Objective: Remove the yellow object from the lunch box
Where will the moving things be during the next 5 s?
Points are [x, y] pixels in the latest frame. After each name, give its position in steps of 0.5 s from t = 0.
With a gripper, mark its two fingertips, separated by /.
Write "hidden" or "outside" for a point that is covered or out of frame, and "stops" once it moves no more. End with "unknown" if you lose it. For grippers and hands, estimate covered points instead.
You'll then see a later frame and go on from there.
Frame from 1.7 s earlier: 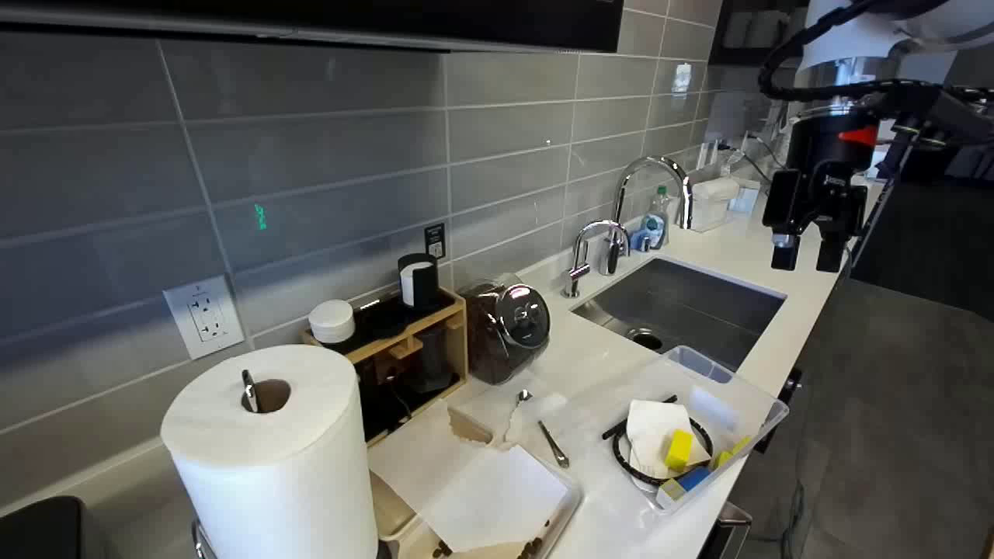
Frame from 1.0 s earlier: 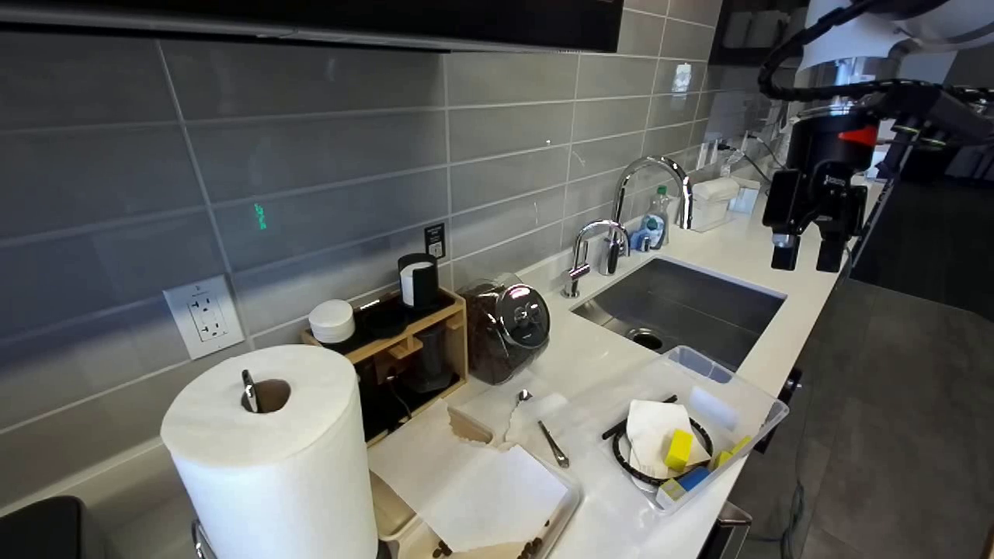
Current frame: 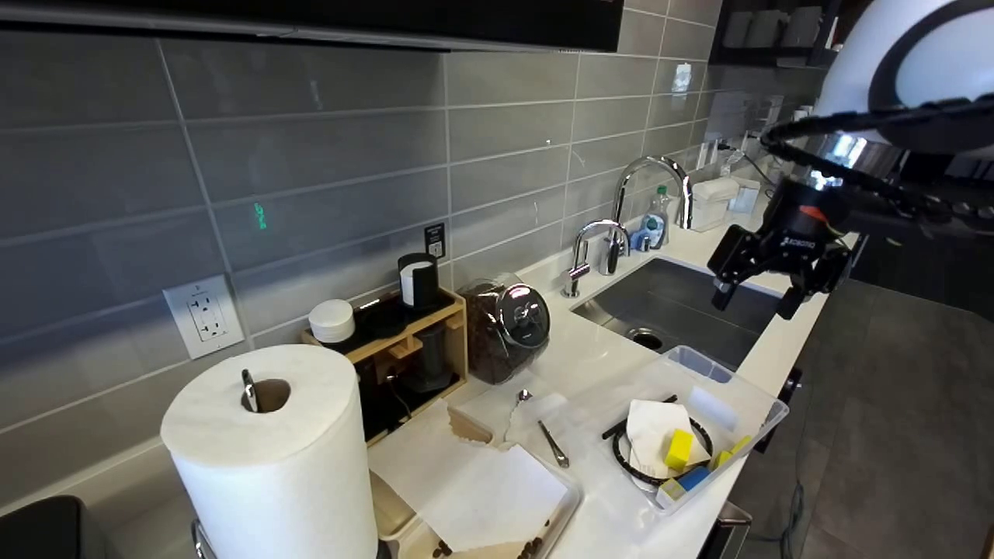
gripper: [781, 317]/[721, 310] [749, 329]/[691, 312] [751, 359]/[690, 345] [752, 362]/[691, 349] [749, 407]/[687, 394] [741, 436]/[680, 420] [734, 445]/[679, 430] [710, 446]/[685, 440] [699, 449]/[671, 442] [692, 458]/[663, 452] [671, 456]/[652, 452]

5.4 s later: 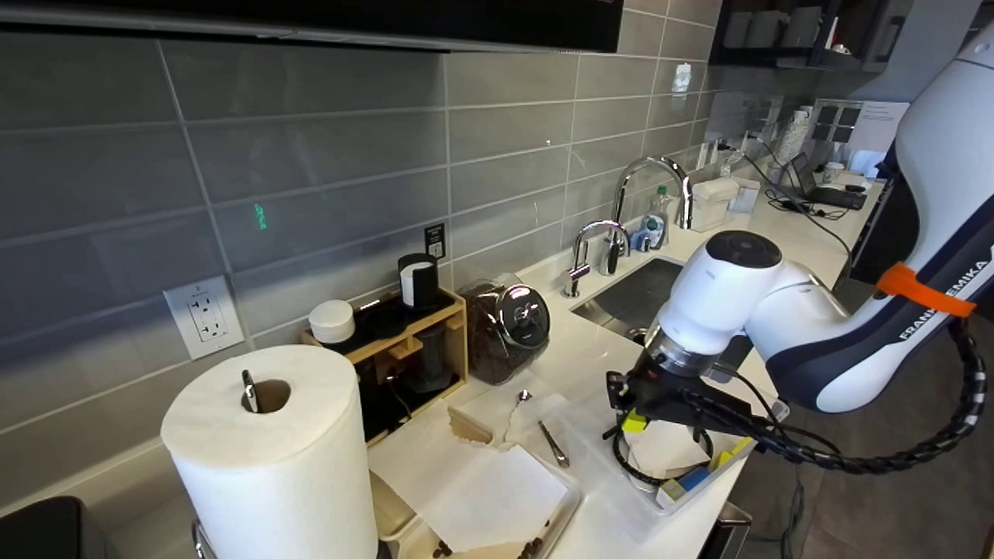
yellow block: [638, 415] [604, 408] [577, 433] [554, 460] [508, 505] [467, 524] [460, 486] [469, 481] [466, 478] [456, 476] [450, 474]
gripper: [641, 426]/[622, 422] [607, 406]/[587, 404] [575, 442]/[554, 442] [564, 456]/[543, 458] [516, 520]/[495, 530] [479, 530]/[466, 548] [472, 490]/[462, 506] [484, 479]/[474, 496] [473, 483]/[463, 500] [464, 476]/[452, 493] [463, 473]/[451, 490]

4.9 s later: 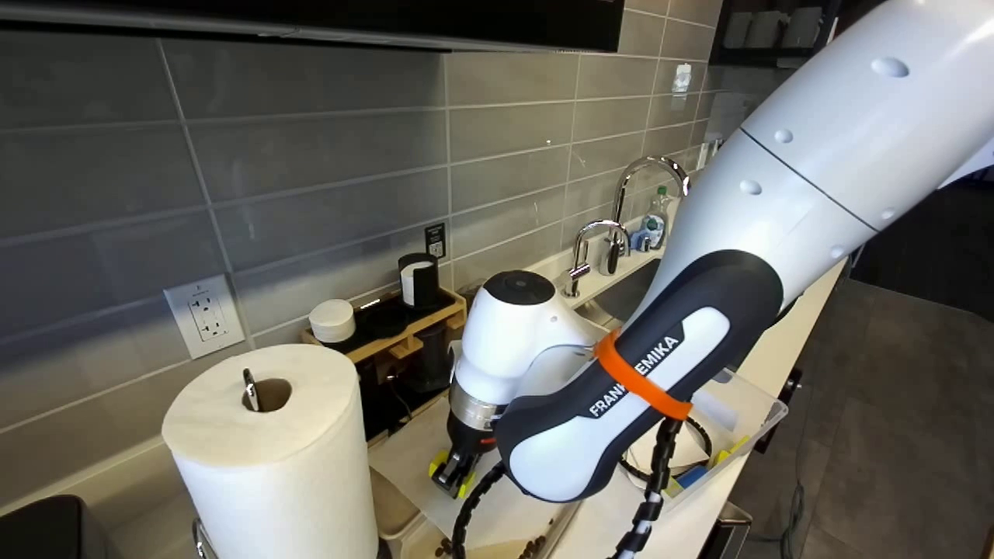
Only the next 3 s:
gripper: [464, 474]/[452, 491] [463, 469]/[451, 487] [466, 470]/[453, 488] [474, 456]/[441, 497] [479, 439]/[430, 468] [513, 352]/[467, 365] [569, 344]/[529, 361]

